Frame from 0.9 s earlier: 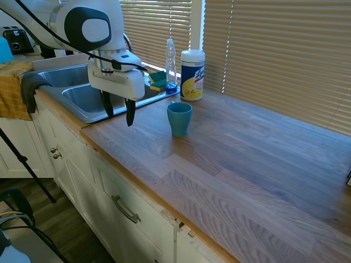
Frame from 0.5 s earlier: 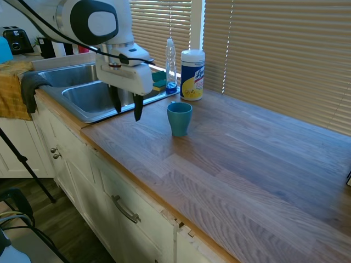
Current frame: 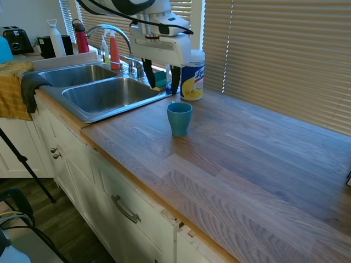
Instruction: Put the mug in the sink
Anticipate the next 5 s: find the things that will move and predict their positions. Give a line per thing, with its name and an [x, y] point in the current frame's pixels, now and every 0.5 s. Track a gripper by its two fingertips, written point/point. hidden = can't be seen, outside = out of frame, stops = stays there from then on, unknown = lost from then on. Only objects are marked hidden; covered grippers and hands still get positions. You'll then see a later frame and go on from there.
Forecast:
teal mug: [179, 118] [179, 118] [179, 118] [179, 118] [179, 118] [175, 113] [154, 90] [129, 84] [130, 101] hidden hidden
robot gripper: [154, 88]/[174, 94] [162, 103]/[182, 110] [164, 110]/[181, 115] [166, 115]/[179, 120] [167, 120]/[176, 123] [164, 112]/[168, 113] [142, 87]/[147, 89] [118, 82]/[123, 83] [120, 99]/[125, 101] [120, 115]/[125, 117] [118, 119]/[124, 121]

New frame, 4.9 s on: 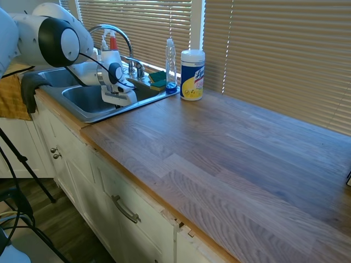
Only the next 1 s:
robot gripper: [118, 119]/[123, 121] [116, 118]/[125, 122] [114, 106]/[125, 109]

